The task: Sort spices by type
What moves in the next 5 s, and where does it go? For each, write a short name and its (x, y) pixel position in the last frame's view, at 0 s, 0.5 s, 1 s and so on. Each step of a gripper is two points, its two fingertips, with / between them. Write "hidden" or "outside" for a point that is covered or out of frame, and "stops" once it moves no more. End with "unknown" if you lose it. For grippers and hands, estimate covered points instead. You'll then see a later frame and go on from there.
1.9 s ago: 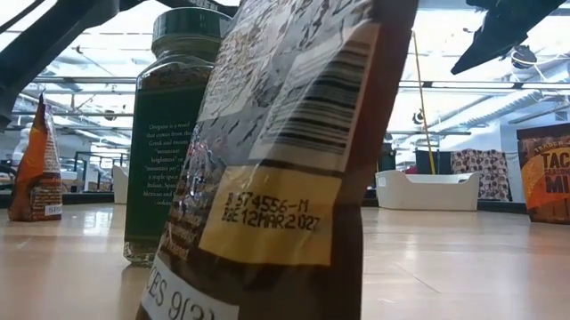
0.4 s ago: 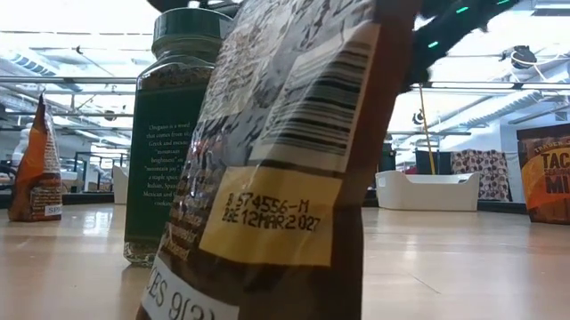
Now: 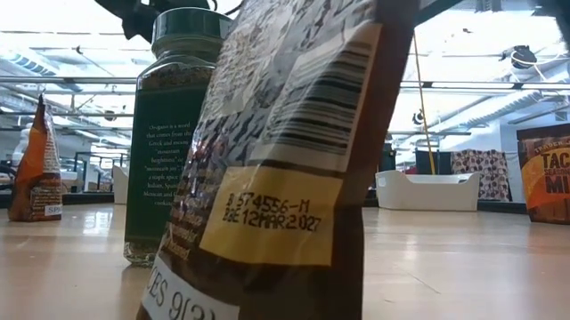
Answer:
brown taco mix pouch with barcode: (279, 160) (281, 160) (194, 160) (232, 160) (270, 160) (308, 160) stops
left gripper: (236, 80)/(227, 80) (223, 84)/(214, 84) (218, 84)/(209, 84) (218, 85)/(209, 85) (218, 86)/(209, 86) (218, 87)/(209, 87) (222, 103)/(213, 103) (226, 128)/(214, 128) (227, 137)/(214, 137) stops
right gripper: (343, 133)/(358, 135) (316, 151)/(337, 153) (303, 176)/(322, 178) (301, 175)/(319, 176) (300, 174)/(315, 175) stops

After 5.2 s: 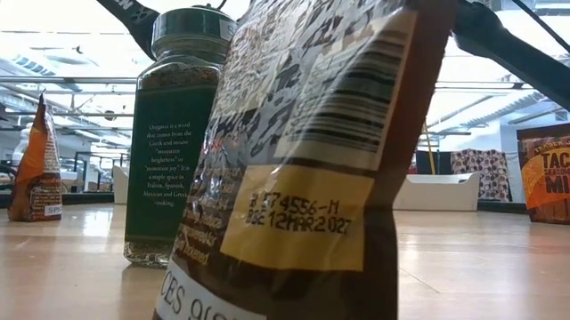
left gripper: (227, 133)/(218, 133) (266, 102)/(257, 102) (309, 98)/(300, 98) (325, 124)/(316, 124) (327, 144)/(314, 144) (326, 130)/(308, 130) (316, 88)/(298, 88) (306, 60)/(300, 60) (295, 43)/(306, 44) (275, 39)/(302, 41) (256, 34)/(297, 37)
right gripper: (298, 173)/(312, 173) (300, 165)/(314, 165) (305, 160)/(318, 160) (307, 160)/(321, 160) (307, 160)/(321, 160) (307, 160)/(321, 160) (307, 160)/(321, 160) (309, 156)/(323, 156) (318, 146)/(331, 146) (350, 123)/(359, 123) (382, 99)/(388, 100)

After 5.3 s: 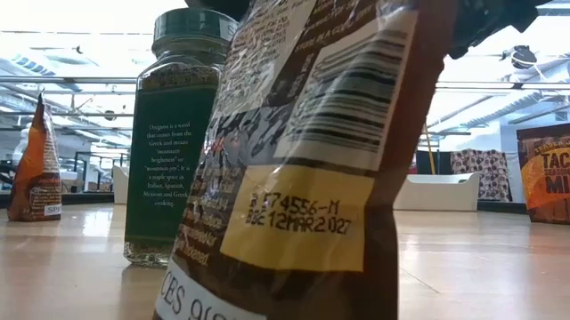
brown taco mix pouch with barcode: (308, 160) (308, 160) (308, 160) (308, 160) (308, 160) (308, 160) (308, 160) (308, 160) (312, 161) (301, 165) (294, 167)
left gripper: (245, 31)/(294, 36) (214, 46)/(268, 49) (204, 69)/(253, 69) (214, 76)/(255, 76) (254, 76)/(285, 76) (295, 76)/(315, 76) (310, 93)/(324, 93) (312, 119)/(325, 119) (312, 142)/(325, 142) (309, 149)/(328, 149) (312, 136)/(334, 136)

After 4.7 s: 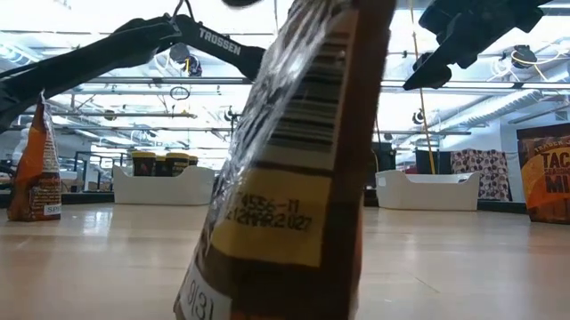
left gripper: (307, 151)/(330, 151) (316, 122)/(338, 122) (312, 112)/(338, 112) (304, 122)/(332, 122) (294, 135)/(325, 135) (292, 147)/(317, 147) (299, 154)/(311, 154) (309, 128)/(320, 128) (320, 103)/(329, 103) (341, 94)/(350, 94) (375, 105)/(383, 105)

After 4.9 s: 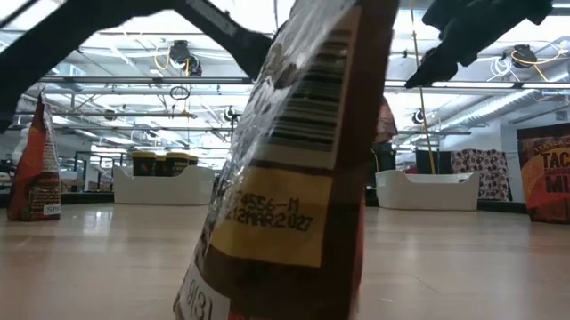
orange taco mix pouch: (375, 121) (402, 125) (410, 138) (404, 157) (403, 167) (406, 172) (408, 179) (410, 186) hidden hidden hidden
left gripper: (367, 102)/(374, 102) (399, 112)/(406, 112) (407, 127)/(414, 127) (400, 146)/(407, 146) (396, 154)/(406, 154) (393, 155)/(408, 154) (392, 156)/(409, 154) (392, 143)/(409, 141) (380, 106)/(395, 104) (349, 58)/(359, 58) (304, 27)/(311, 30)
right gripper: (405, 85)/(409, 87) (411, 75)/(415, 77) (413, 70)/(417, 73) (413, 70)/(417, 73) (414, 71)/(417, 73) (414, 72)/(417, 74) (414, 72)/(418, 74) (414, 72)/(418, 74) (411, 78)/(415, 80) (402, 96)/(408, 97) (406, 144)/(413, 143)

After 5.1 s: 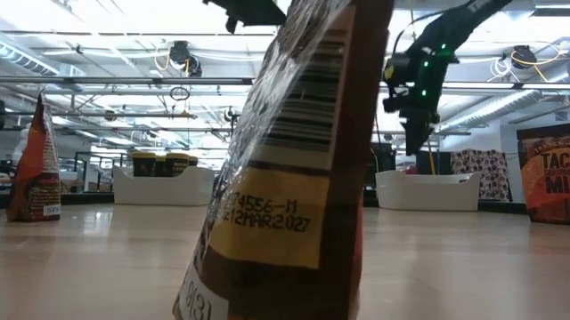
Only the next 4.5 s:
orange taco mix pouch: hidden hidden hidden hidden hidden (414, 119) (388, 32) hidden hidden hidden
left gripper: (294, 21)/(301, 25) (284, 20)/(281, 23) (284, 17)/(281, 20) (284, 14)/(281, 17) (284, 11)/(281, 14) (292, 6)/(291, 10) (312, 1)/(317, 7) (332, 6)/(341, 15) (345, 10)/(353, 18) (352, 13)/(356, 20)
right gripper: (407, 156)/(414, 154) (413, 181)/(420, 180) (412, 191)/(425, 191) (412, 178)/(421, 178) (411, 165)/(418, 164) (398, 115)/(404, 116) (368, 26)/(376, 28) (348, 7)/(355, 11) (342, 4)/(349, 9) (338, 4)/(346, 9)

